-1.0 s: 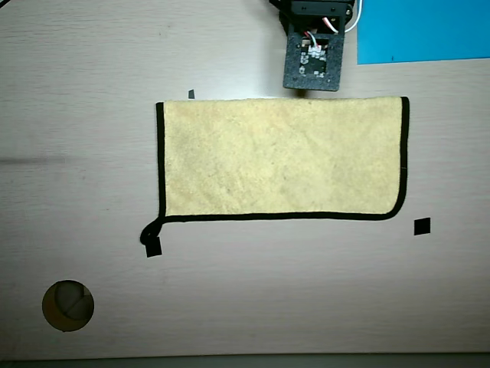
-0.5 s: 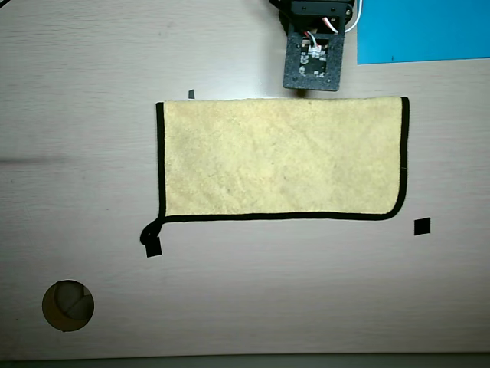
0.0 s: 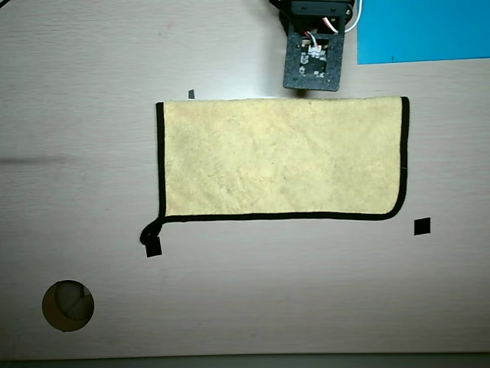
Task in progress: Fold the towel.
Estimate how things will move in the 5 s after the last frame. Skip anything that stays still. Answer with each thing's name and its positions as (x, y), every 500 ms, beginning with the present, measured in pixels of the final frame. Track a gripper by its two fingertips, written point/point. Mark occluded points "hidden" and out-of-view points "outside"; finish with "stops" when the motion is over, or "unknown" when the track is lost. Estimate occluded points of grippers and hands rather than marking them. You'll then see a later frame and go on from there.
yellow towel with black trim: (283, 159) (283, 159) (283, 159) (283, 159) (283, 159) (283, 159) (283, 159) (283, 160) (284, 160) (296, 163) (321, 172)
gripper: (298, 44)/(298, 44) (298, 44)/(298, 44) (298, 44)/(298, 44) (292, 47)/(292, 47) (232, 72)/(230, 95) (190, 94)/(180, 124) (179, 106)/(167, 132) (186, 116)/(182, 129) (184, 113)/(184, 114) (207, 132)/(207, 133) (302, 147)/(303, 147)

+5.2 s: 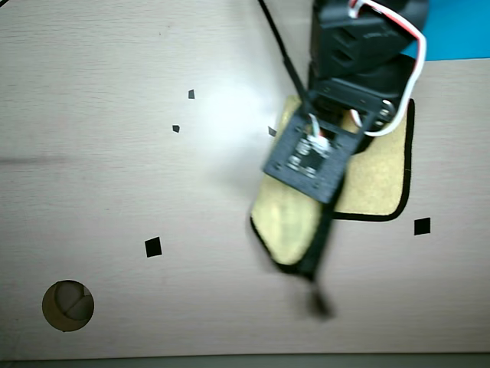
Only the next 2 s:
yellow towel with black trim: (332, 175) (347, 165) (353, 156) (353, 153) (353, 150)
gripper: (340, 155)/(340, 155) (385, 142)/(385, 142) (387, 112)/(387, 112) (388, 104)/(405, 109) (421, 105)/(446, 113)

